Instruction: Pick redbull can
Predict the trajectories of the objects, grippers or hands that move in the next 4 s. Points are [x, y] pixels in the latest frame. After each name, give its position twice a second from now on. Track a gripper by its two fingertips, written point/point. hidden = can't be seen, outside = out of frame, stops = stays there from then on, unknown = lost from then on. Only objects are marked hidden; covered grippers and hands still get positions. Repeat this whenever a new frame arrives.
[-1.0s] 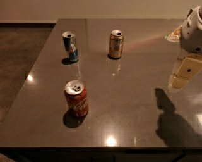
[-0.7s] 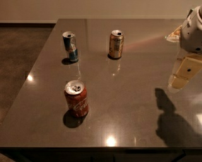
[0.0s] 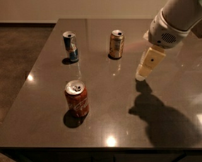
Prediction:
blue and silver Red Bull can: [71, 47] [71, 47] [71, 47] [71, 47] [71, 47] [71, 47] [71, 46] [70, 43] [65, 35]
robot gripper: [140, 78]/[145, 36] [113, 70]/[122, 34] [92, 63]/[105, 32] [75, 58]/[89, 30] [63, 54]/[78, 28] [61, 52]/[76, 29] [65, 49]/[74, 34] [66, 43]/[71, 35] [62, 36]/[67, 28]

